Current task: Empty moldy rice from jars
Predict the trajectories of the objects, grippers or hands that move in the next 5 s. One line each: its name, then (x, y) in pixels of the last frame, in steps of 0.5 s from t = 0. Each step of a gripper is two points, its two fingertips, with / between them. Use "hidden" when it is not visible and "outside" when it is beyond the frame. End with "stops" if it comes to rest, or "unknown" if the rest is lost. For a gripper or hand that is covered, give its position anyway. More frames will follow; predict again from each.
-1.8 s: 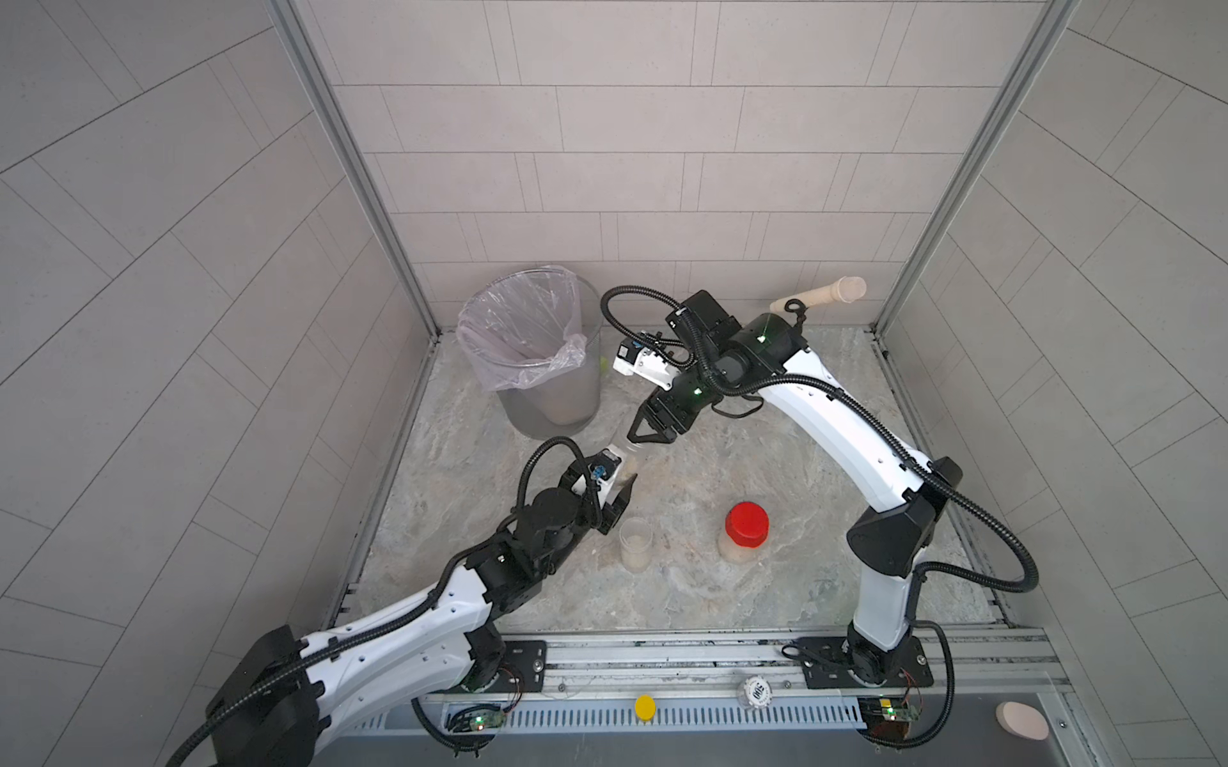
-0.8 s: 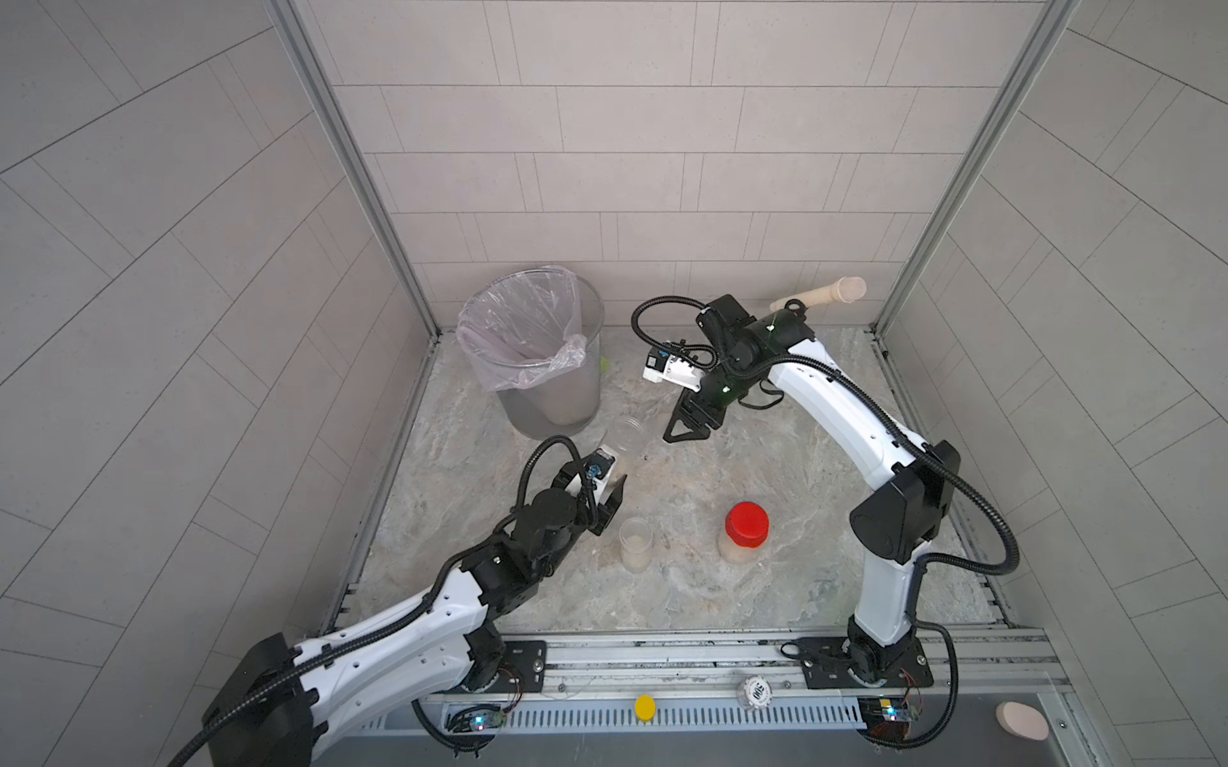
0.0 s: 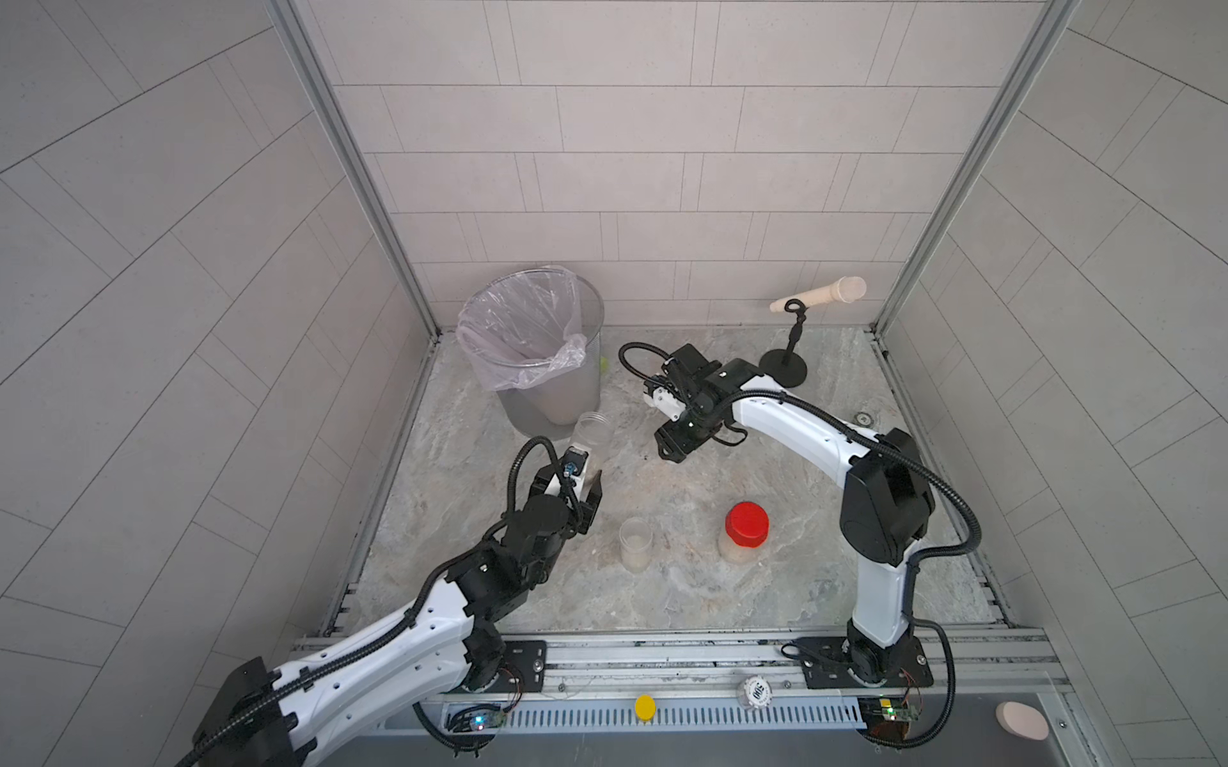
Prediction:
clear plastic rice jar: (585, 445) (585, 446) (582, 447) (579, 449) (580, 442) (583, 398) (579, 358) (559, 334) (541, 318) (530, 308) (533, 306)
clear round lid: (672, 453) (672, 468) (673, 477) stops
left gripper: (566, 462)/(601, 470) (566, 463)/(601, 473) (563, 464)/(599, 472) (560, 466)/(595, 474) (561, 460)/(596, 469) (563, 418)/(600, 428) (558, 378)/(597, 390) (538, 353)/(576, 365) (518, 337)/(556, 350) (507, 324)/(545, 337) (510, 317)/(549, 331)
right gripper: (658, 456)/(679, 460) (654, 462)/(672, 478) (652, 467)/(671, 488) (647, 471)/(666, 496) (646, 452)/(666, 477) (642, 401)/(668, 428) (626, 360)/(659, 391) (568, 330)/(603, 362) (533, 313)/(570, 345) (532, 316)/(565, 346) (528, 308)/(554, 339)

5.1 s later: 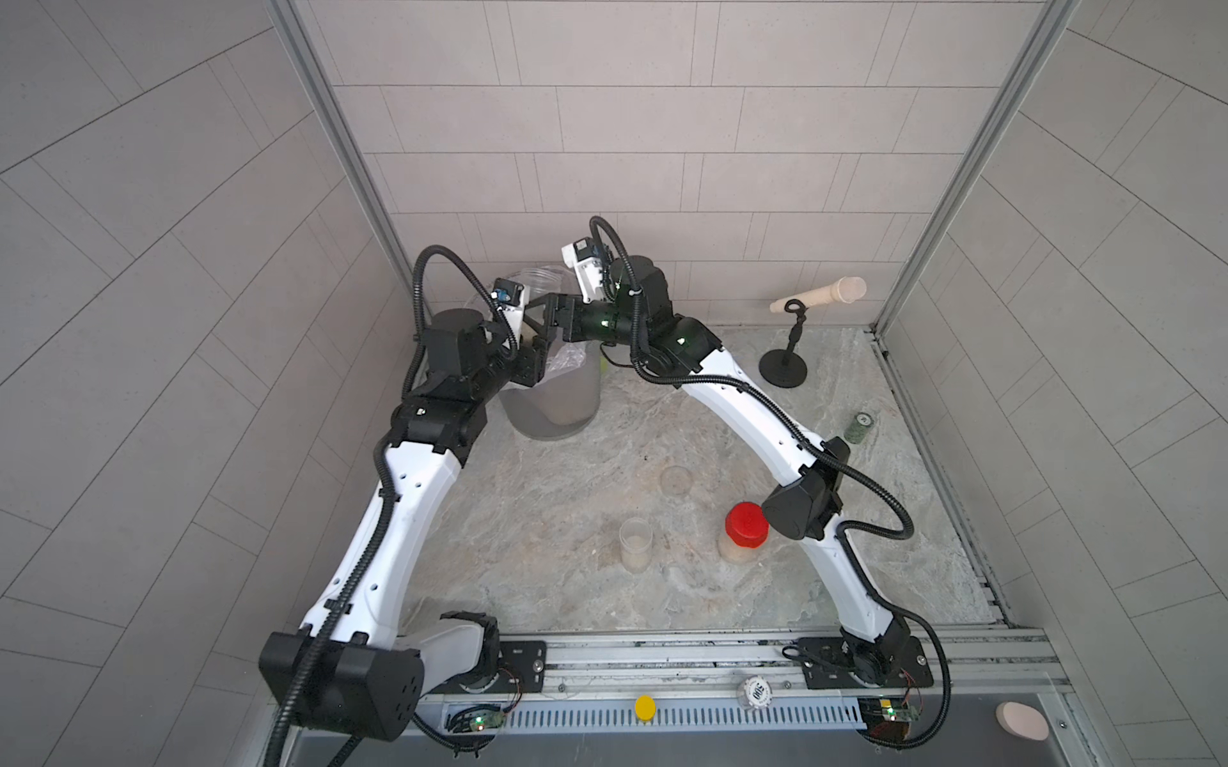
clear plastic rice jar: (535, 307) (535, 310) (532, 306) (537, 290) (527, 300) (517, 309) (514, 313) (513, 313) (512, 311) (512, 307) (505, 303)
left gripper: (512, 316)/(551, 330) (510, 323)/(547, 336) (483, 337)/(527, 344) (474, 362)/(522, 356) (473, 351)/(521, 346) (472, 341)/(520, 335) (472, 333)/(520, 328) (472, 329)/(520, 324) (474, 324)/(520, 320) (476, 316)/(520, 314) (474, 307)/(516, 309)
right gripper: (526, 305)/(551, 336) (523, 304)/(546, 333) (513, 286)/(542, 321) (525, 269)/(554, 307) (513, 279)/(543, 317) (501, 288)/(533, 327) (497, 291)/(530, 330) (497, 290)/(530, 330) (499, 290)/(531, 330) (503, 286)/(531, 330) (512, 299)/(539, 332)

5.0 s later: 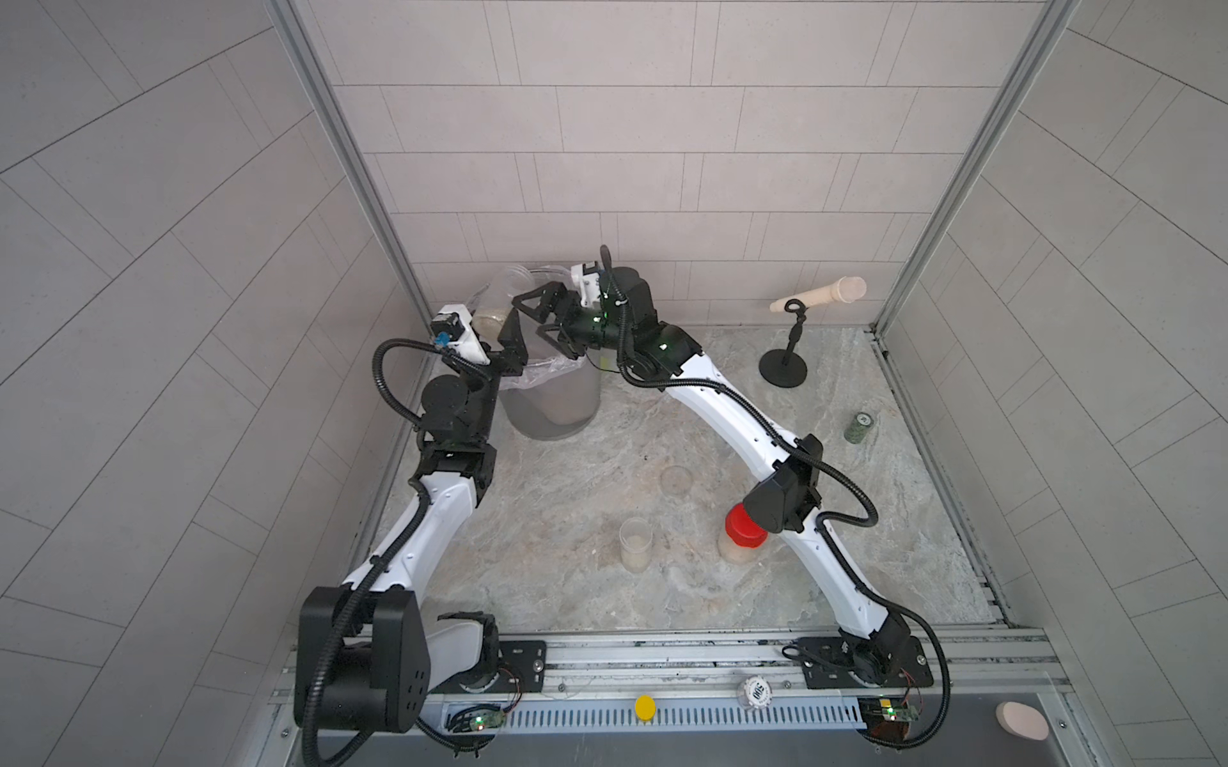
clear plastic rice jar: (505, 303) (507, 303) (512, 307) (512, 309) (509, 311) (505, 312) (507, 314) (506, 312) (505, 321) (505, 339) (512, 366)
gray bin with plastic liner: (533, 351) (533, 351) (533, 351) (534, 350) (549, 343) (564, 335) (564, 336) (563, 347) (567, 371) (574, 403) (589, 412)
left gripper: (474, 307)/(516, 309) (478, 301)/(522, 307) (484, 301)/(526, 311) (485, 303)/(525, 311) (482, 304)/(520, 312) (478, 305)/(515, 314) (480, 304)/(518, 314) (479, 302)/(519, 312) (478, 311)/(518, 321) (478, 328)/(518, 339) (485, 355)/(526, 366)
right gripper: (512, 299)/(539, 332) (561, 300)/(582, 321) (568, 337)/(597, 359) (564, 378)/(598, 393) (558, 379)/(590, 392) (551, 380)/(582, 391) (551, 387)/(582, 404) (555, 397)/(586, 416) (563, 414)/(593, 433) (574, 439)/(602, 456) (587, 447)/(616, 466)

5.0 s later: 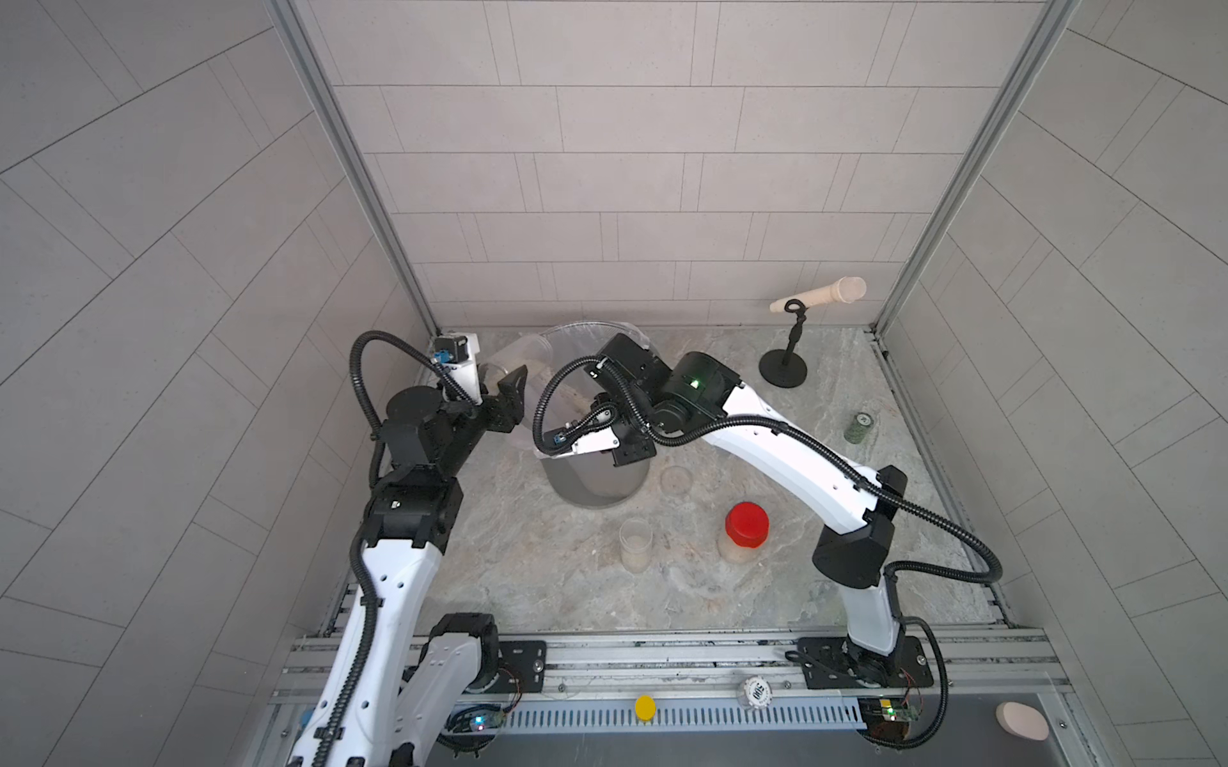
clear plastic rice jar: (512, 366) (526, 378) (533, 376) (540, 369) (552, 366) (564, 363) (562, 362) (552, 361) (542, 361) (545, 360) (569, 356)
left gripper: (485, 355)/(526, 366) (499, 366)/(539, 376) (507, 365)/(545, 375) (517, 355)/(555, 362) (533, 356)/(571, 361) (549, 356)/(587, 361) (548, 353)/(587, 357) (539, 348)/(577, 351) (529, 343)/(567, 345) (524, 344)/(564, 347) (536, 350)/(579, 353)
right gripper: (587, 447)/(616, 466) (579, 441)/(608, 460) (570, 435)/(597, 452) (596, 437)/(626, 455) (637, 427)/(669, 452) (677, 417)/(713, 448) (688, 408)/(723, 441) (684, 399)/(718, 433) (680, 390)/(712, 425) (670, 377)/(701, 413) (653, 360)/(687, 399)

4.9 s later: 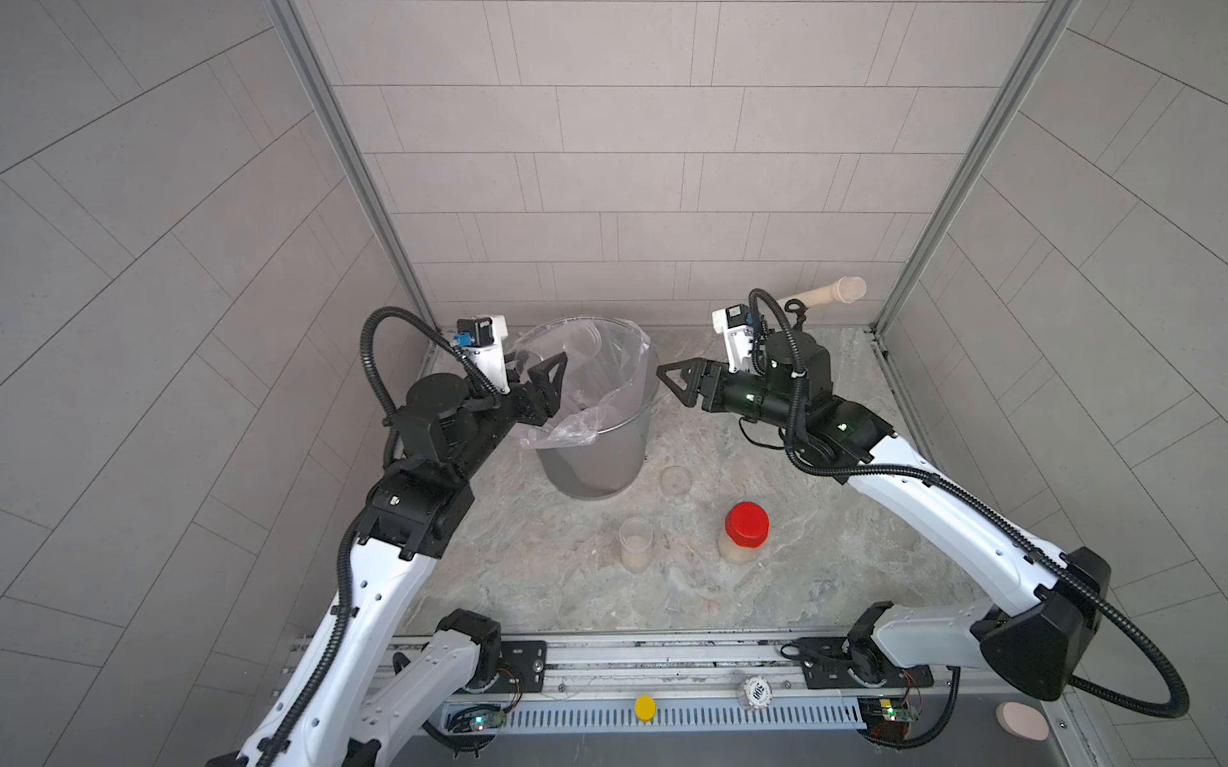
clear plastic rice jar: (556, 359) (604, 347) (619, 352) (642, 357) (695, 358) (703, 385) (700, 412) (697, 427) (698, 437) stops
left gripper: (526, 351)/(568, 353) (564, 349)/(608, 353) (581, 354)/(624, 361) (596, 362)/(639, 373) (605, 378)/(649, 399) (612, 434)/(655, 456) (616, 485)/(657, 505) (608, 498)/(643, 514) (624, 516)/(656, 537) stops
right gripper: (656, 368)/(689, 405) (645, 337)/(683, 385) (639, 327)/(675, 376) (644, 320)/(675, 369) (686, 328)/(712, 373) (687, 365)/(709, 405) (678, 400)/(699, 437) (673, 414)/(692, 448) (672, 422)/(693, 456) stops

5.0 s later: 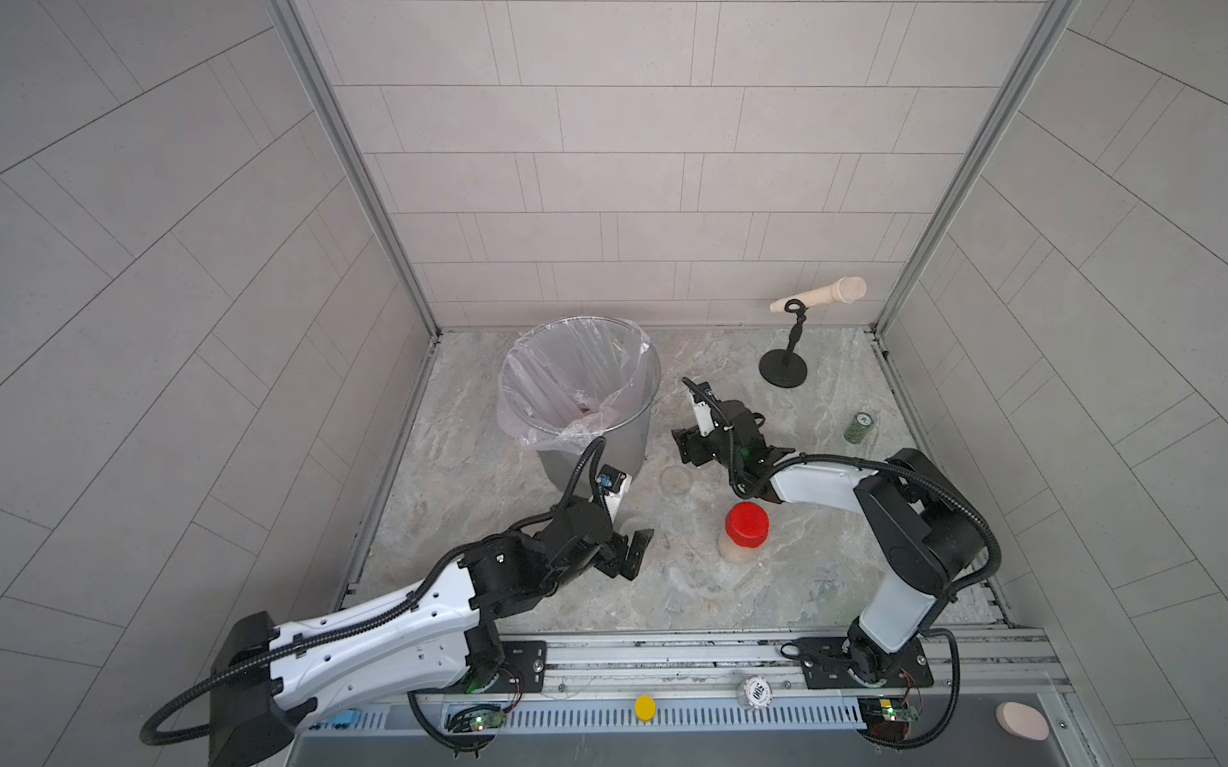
clear plastic rice jar: (635, 543) (635, 543) (635, 543) (635, 543) (635, 543) (635, 543) (639, 541) (690, 493) (706, 493) (707, 505) (702, 512)
left gripper: (622, 510)/(654, 529) (615, 507)/(649, 524) (589, 518)/(629, 532) (557, 526)/(602, 533) (549, 537)/(597, 541) (549, 537)/(597, 541) (551, 533)/(597, 537) (586, 521)/(632, 539) (636, 521)/(674, 549) (677, 516)/(710, 550) (685, 509)/(716, 540)
right gripper: (672, 431)/(693, 464) (682, 426)/(698, 462) (671, 474)/(698, 515) (651, 539)/(688, 578) (627, 566)/(662, 600) (616, 543)/(645, 575) (620, 537)/(650, 569) (671, 483)/(701, 519) (689, 478)/(721, 512) stops

